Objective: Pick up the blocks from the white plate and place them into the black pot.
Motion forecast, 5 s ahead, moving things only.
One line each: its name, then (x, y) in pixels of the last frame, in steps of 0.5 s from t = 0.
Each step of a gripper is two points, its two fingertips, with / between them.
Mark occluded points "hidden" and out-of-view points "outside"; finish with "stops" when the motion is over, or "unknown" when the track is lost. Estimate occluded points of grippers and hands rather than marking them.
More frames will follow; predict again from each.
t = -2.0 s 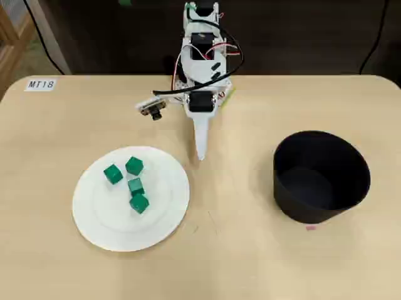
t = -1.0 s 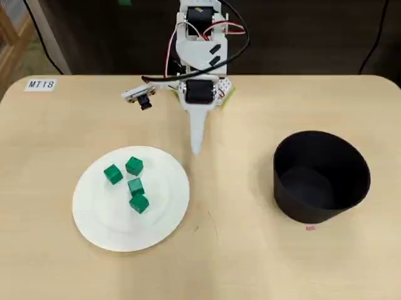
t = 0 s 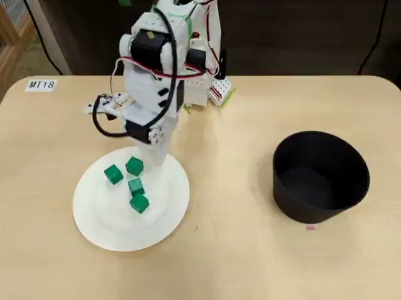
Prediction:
green cube: (139, 203) (139, 203) (139, 203) (139, 203) (139, 203) (139, 203) (137, 208) (130, 210) (268, 178) (312, 166) (309, 188)
gripper: (157, 166)/(157, 166) (154, 176)/(141, 189) (145, 185)/(127, 203) (144, 186)/(125, 208) (149, 191)/(131, 216) (148, 198)/(132, 220) (143, 207)/(136, 215) (140, 211)/(133, 220) (291, 175)/(299, 179) (317, 164)/(328, 168) (311, 163)/(336, 172)

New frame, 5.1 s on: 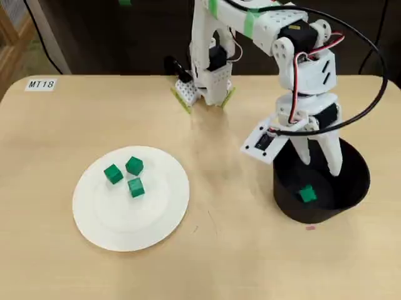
green cube: (308, 194) (304, 205) stops
green cube: (136, 187) (136, 187) (136, 187) (136, 187) (136, 187) (136, 187) (136, 187) (135, 188) (135, 188) (179, 183) (235, 176)
gripper: (310, 164)/(336, 174) (257, 191)/(257, 191) (151, 201)/(151, 201) (127, 191)/(127, 191) (131, 175)/(111, 182) (149, 161)/(127, 173) (144, 172)/(120, 187) (147, 177)/(125, 193) (144, 185)/(129, 195) (137, 192)/(128, 198) (158, 219)/(153, 226)

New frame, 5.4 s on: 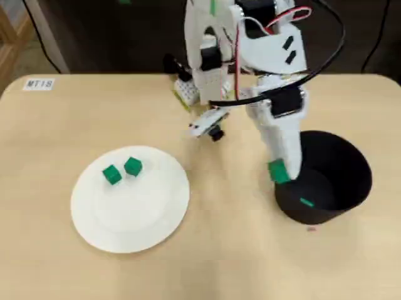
green cube: (279, 171) (322, 148) (320, 170) (322, 176) (323, 182) (324, 185) stops
green cube: (134, 166) (134, 166) (134, 166) (134, 166) (134, 166) (134, 166) (134, 166) (134, 166) (136, 165) (167, 162) (240, 159)
gripper: (282, 174)/(290, 178) (322, 148)/(333, 150) (319, 153)/(353, 160) (274, 173)/(274, 173) (123, 142)/(123, 142) (140, 151)/(140, 151) (146, 154)/(132, 171) (144, 157)/(128, 177) (143, 156)/(126, 177) (138, 167)/(132, 173) (172, 193)/(169, 198)

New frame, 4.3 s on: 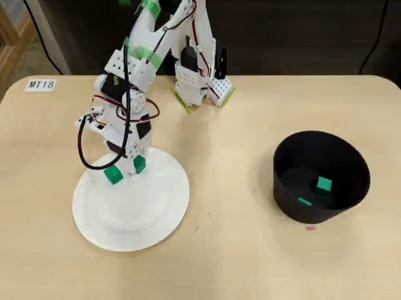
green cube: (138, 164) (211, 160) (284, 157) (318, 151) (316, 163) (318, 185) (318, 194) stops
gripper: (141, 162)/(135, 169) (135, 183)/(129, 189) (282, 170)/(287, 172) (319, 154)/(327, 156) (316, 166)/(329, 168) (304, 170)/(304, 170) (145, 175)/(145, 175) (110, 152)/(110, 152) (114, 145)/(114, 145) (117, 152)/(101, 165) (125, 154)/(106, 172)

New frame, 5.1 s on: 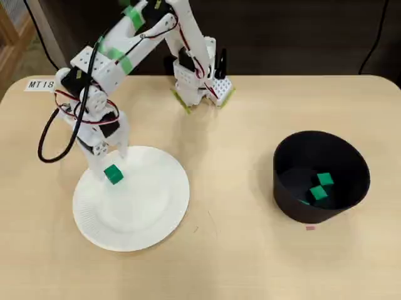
green cube: (113, 174) (113, 174) (117, 172) (98, 181) (256, 146) (299, 145) (325, 155) (325, 179) (325, 202) stops
gripper: (126, 154)/(107, 172) (122, 161)/(103, 179) (125, 164)/(118, 171) (99, 182)/(91, 188) (256, 154)/(259, 155) (320, 140)/(329, 140) (320, 154)/(329, 156) (318, 157)/(338, 160) (257, 133)/(257, 133) (211, 143)/(211, 143) (206, 149)/(206, 149)

